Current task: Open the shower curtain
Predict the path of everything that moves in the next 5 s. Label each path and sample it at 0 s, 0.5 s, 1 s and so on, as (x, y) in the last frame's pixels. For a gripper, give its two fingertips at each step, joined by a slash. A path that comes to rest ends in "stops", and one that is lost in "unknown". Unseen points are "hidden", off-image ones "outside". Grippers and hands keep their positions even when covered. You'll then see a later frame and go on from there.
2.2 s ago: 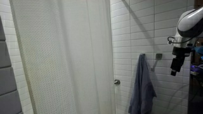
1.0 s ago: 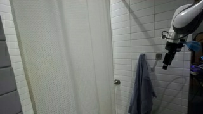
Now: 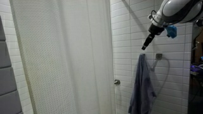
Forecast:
gripper: (146, 45)/(143, 50) (145, 45)/(143, 50) (139, 36)/(138, 41) (133, 31)/(133, 36) (132, 33)/(132, 37) (130, 32)/(130, 36) (124, 31)/(126, 34) (118, 29)/(121, 32) (113, 29)/(116, 32) (111, 30)/(113, 33) (108, 32)/(111, 35)

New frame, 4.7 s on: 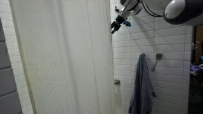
white shower curtain: (67, 55) (66, 55) (66, 55) (66, 55) (66, 55) (65, 55) (65, 56) (64, 55) (64, 55) (64, 55) (61, 56)
gripper: (109, 31)/(112, 34) (107, 33)/(110, 36) (108, 35)/(109, 37) (109, 37)/(109, 37) (109, 37)/(109, 37) (108, 36)/(108, 36) (105, 36)/(105, 37) (104, 37)/(104, 37) (104, 36)/(104, 36) (104, 36)/(104, 36) (100, 37)/(100, 37)

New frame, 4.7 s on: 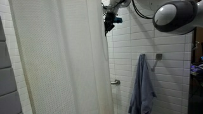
white shower curtain: (64, 55) (60, 56) (57, 56) (56, 55) (54, 55) (53, 56) (52, 57) (51, 57) (51, 57) (50, 57) (47, 56)
gripper: (104, 36)/(104, 36) (95, 38)/(95, 38) (84, 38)/(84, 38) (79, 38)/(79, 38) (76, 38)/(77, 38) (74, 38)/(74, 38) (71, 37)/(71, 38) (69, 37)/(70, 37) (68, 36)/(69, 36) (66, 36)/(67, 36) (65, 35)/(65, 35)

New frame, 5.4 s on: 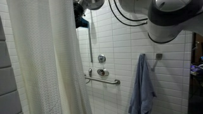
white shower curtain: (49, 56) (48, 56) (41, 56) (39, 57) (37, 57) (37, 57) (37, 57) (37, 57) (36, 57) (32, 57) (29, 57)
gripper: (63, 34)/(63, 34) (60, 33)/(60, 33) (54, 35)/(54, 35) (49, 35)/(49, 35) (47, 35)/(47, 35) (46, 35)/(46, 35) (46, 35)/(46, 35) (46, 34)/(46, 35) (42, 31)/(42, 31) (32, 30)/(32, 30) (23, 29)/(24, 30)

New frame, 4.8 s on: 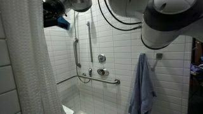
white shower curtain: (30, 57) (28, 57) (27, 58) (26, 58) (25, 58) (25, 57) (26, 56) (30, 56) (35, 56) (37, 56) (39, 57)
gripper: (26, 30)/(26, 30) (21, 29)/(21, 29) (16, 28)/(17, 28) (15, 28)/(16, 28) (14, 29)/(16, 30) (17, 59)/(34, 62) (19, 57)/(45, 62) (33, 54)/(52, 58) (44, 52)/(60, 54) (53, 49)/(65, 50) (60, 45)/(69, 45)

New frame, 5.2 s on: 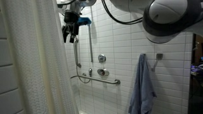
gripper: (64, 43)/(72, 43) (71, 40)/(74, 41) (71, 38)/(72, 40) (71, 38)/(72, 40) (76, 38)/(76, 40) (86, 34)/(85, 36) (92, 29)/(88, 31) (96, 27)/(90, 28) (99, 27)/(92, 27) stops

